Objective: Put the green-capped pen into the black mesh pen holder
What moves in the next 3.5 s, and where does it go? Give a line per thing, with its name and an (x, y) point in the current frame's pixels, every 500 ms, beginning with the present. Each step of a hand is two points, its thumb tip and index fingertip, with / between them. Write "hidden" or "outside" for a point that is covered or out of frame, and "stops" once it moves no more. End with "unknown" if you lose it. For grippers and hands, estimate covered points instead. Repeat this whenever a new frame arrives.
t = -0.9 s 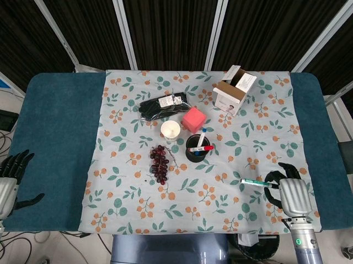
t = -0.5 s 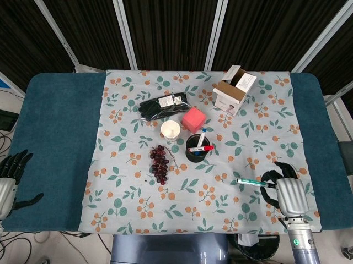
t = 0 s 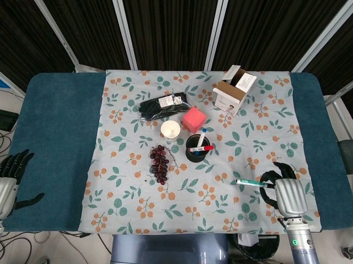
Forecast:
green and white marker pen: (255, 184) (250, 179) (222, 152) (211, 142) (208, 143) (206, 147) (203, 151) (203, 151)
right robot hand: (261, 184)/(261, 180) (258, 180)/(258, 176) (232, 152)/(228, 146) (211, 145)/(208, 140) (205, 146)/(201, 142) (202, 150)/(197, 145) (205, 157)/(196, 143) (234, 158)/(225, 135)

